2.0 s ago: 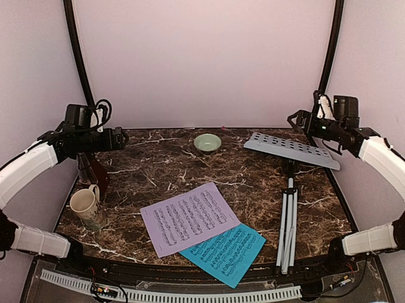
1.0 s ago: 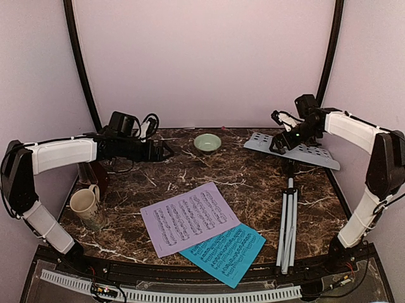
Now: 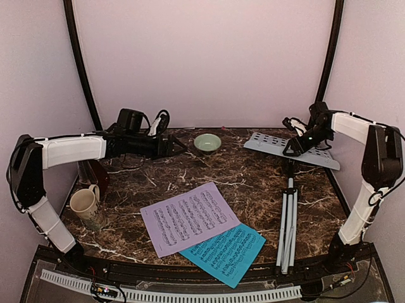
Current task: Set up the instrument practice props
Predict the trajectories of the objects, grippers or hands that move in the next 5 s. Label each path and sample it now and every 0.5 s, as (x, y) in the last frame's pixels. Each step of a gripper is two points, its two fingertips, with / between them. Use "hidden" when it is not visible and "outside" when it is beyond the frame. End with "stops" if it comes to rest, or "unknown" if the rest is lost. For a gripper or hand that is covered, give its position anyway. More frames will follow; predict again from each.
white perforated music stand: (290, 189) (289, 189) (284, 189) (283, 184) (283, 161) (279, 123) (272, 91) (259, 77) (250, 73) stops
purple sheet music: (189, 218) (189, 218) (184, 217) (180, 216) (173, 214) (162, 209) (154, 206) stops
blue sheet music: (218, 247) (218, 247) (211, 247) (205, 246) (200, 239) (193, 223) (188, 212) stops
robot's left gripper: (172, 153)/(186, 150) (174, 153)/(187, 150) (177, 152)/(189, 148) (177, 152)/(189, 148) (177, 153)/(188, 149) (174, 139)/(184, 139) (186, 142)/(195, 147) (185, 139)/(199, 149) (201, 135)/(217, 147) (203, 127)/(219, 137) (209, 120)/(223, 128)
robot's right gripper: (284, 154)/(291, 149) (281, 156)/(285, 154) (280, 156)/(280, 155) (281, 149)/(281, 149) (283, 124)/(283, 124) (272, 101)/(272, 100) (266, 60)/(266, 59) (237, 57)/(237, 56) (228, 55)/(228, 54) (223, 55)/(224, 54) (221, 54)/(222, 53)

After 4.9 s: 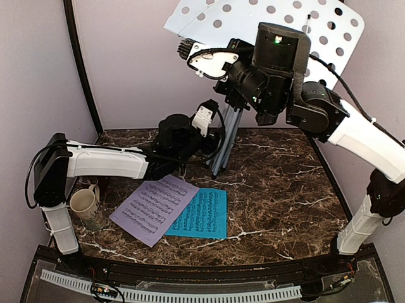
white perforated music stand: (248, 73) (249, 73) (251, 73) (254, 74) (249, 84) (247, 92) (249, 95) (251, 97) (252, 98) (250, 98) (230, 95)
robot's left gripper: (208, 120)/(223, 129) (215, 120)/(224, 126) (218, 121)/(221, 124) (216, 123)/(219, 126) (216, 129)/(219, 132) (219, 145)/(221, 148) (220, 149)/(222, 152) (221, 150)/(223, 153) (221, 150)/(223, 153) (218, 148)/(220, 151) (200, 142)/(203, 144)
robot's right gripper: (221, 54)/(222, 53) (218, 54)/(219, 53) (220, 50)/(221, 49) (225, 46)/(226, 45) (214, 52)/(214, 51) (214, 62)/(214, 61) (217, 71)/(218, 68) (212, 77)/(221, 49) (191, 100)/(208, 62) (204, 152)/(225, 121) (220, 168)/(241, 147)

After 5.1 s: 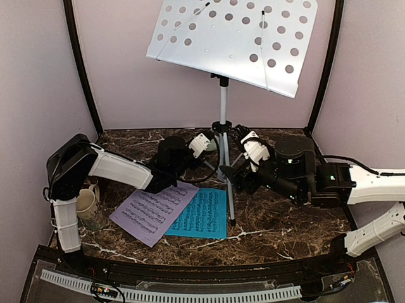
white perforated music stand: (227, 94) (218, 91) (209, 88) stops
purple sheet music: (154, 206) (152, 210) (150, 214) (149, 217) stops
robot's left gripper: (198, 141)/(200, 143) (184, 138)/(186, 140) (177, 142)/(180, 143) (180, 142)/(184, 144) (174, 148)/(191, 159) (141, 159)/(156, 162) (140, 178)/(153, 177) (141, 182)/(154, 181) (150, 183)/(154, 182) stops
robot's right gripper: (221, 167)/(243, 147) (227, 163)/(248, 150) (221, 169)/(238, 159) (222, 167)/(237, 159) (220, 163)/(235, 155) (211, 172)/(226, 160) (206, 181)/(222, 164) (205, 183)/(221, 166) (203, 183)/(219, 166) (200, 184)/(213, 169) (182, 205)/(185, 201)

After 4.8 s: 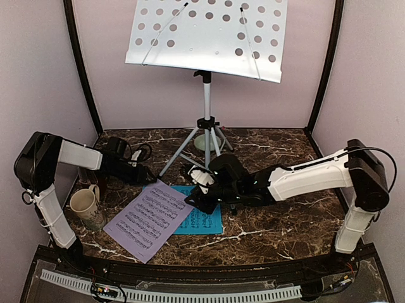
purple sheet music: (150, 220) (149, 220) (149, 220) (149, 219) (149, 219) (153, 214) (160, 206) (175, 209) (186, 184) (199, 152) (201, 142)
robot's left gripper: (148, 182)/(156, 180) (149, 182)/(156, 181) (152, 182)/(158, 181) (155, 181)/(161, 180) (159, 180)/(162, 180) (165, 173)/(165, 173) (178, 166)/(178, 166) (192, 178)/(192, 178) (174, 151)/(177, 166) (155, 133)/(160, 147) (157, 133)/(157, 137)
robot's right gripper: (187, 200)/(192, 192) (181, 206)/(183, 204) (180, 210)/(182, 207) (180, 210)/(183, 207) (180, 210)/(183, 206) (180, 208)/(190, 195) (190, 188)/(201, 169) (200, 196)/(203, 188) (217, 173)/(217, 172) (240, 155)/(240, 154) (248, 152)/(248, 152)

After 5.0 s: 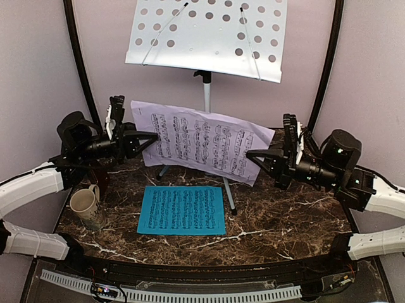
purple sheet music: (201, 142) (190, 146) (184, 168) (185, 185) (189, 197) (194, 197) (194, 165) (198, 103) (220, 35) (228, 21) (223, 18)
robot's left gripper: (157, 133)/(157, 136) (156, 138)/(156, 138) (164, 159)/(164, 160) (170, 173)/(169, 173) (172, 188)/(172, 189) (172, 183)/(172, 183) (161, 149)/(163, 169) (117, 97)/(131, 112) (124, 54)/(138, 63) (134, 12)/(149, 17) (154, 15)/(167, 20)
robot's right gripper: (248, 153)/(248, 152) (239, 164)/(252, 146) (231, 163)/(248, 143) (209, 192)/(215, 163) (215, 192)/(219, 161) (208, 195)/(208, 189) (205, 175)/(205, 174) (222, 96)/(222, 96) (253, 21)/(253, 21) (260, 8)/(261, 8) (256, 7)/(257, 7)

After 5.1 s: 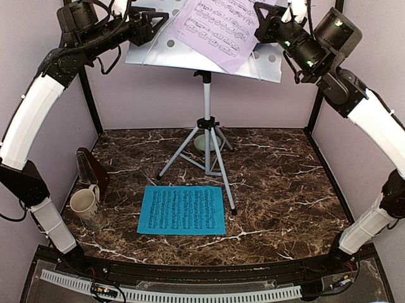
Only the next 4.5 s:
purple sheet music: (221, 18) (221, 17) (221, 16) (221, 16) (219, 16) (218, 16) (210, 13) (192, 19) (177, 19) (177, 20)
robot's left gripper: (156, 12)/(168, 17) (164, 14)/(175, 19) (174, 18)/(179, 20) (176, 19)/(176, 19) (170, 17)/(171, 17) (166, 15)/(166, 15) (165, 14)/(166, 15) (168, 15)/(168, 16) stops
robot's right gripper: (256, 5)/(257, 5) (255, 4)/(256, 4) (256, 3)/(257, 3) (258, 2)/(258, 2) (258, 3)/(259, 3) (258, 4)/(258, 4) (251, 0)/(252, 0) (217, 4)/(218, 4) (197, 3)/(197, 2) (197, 5)/(198, 4)

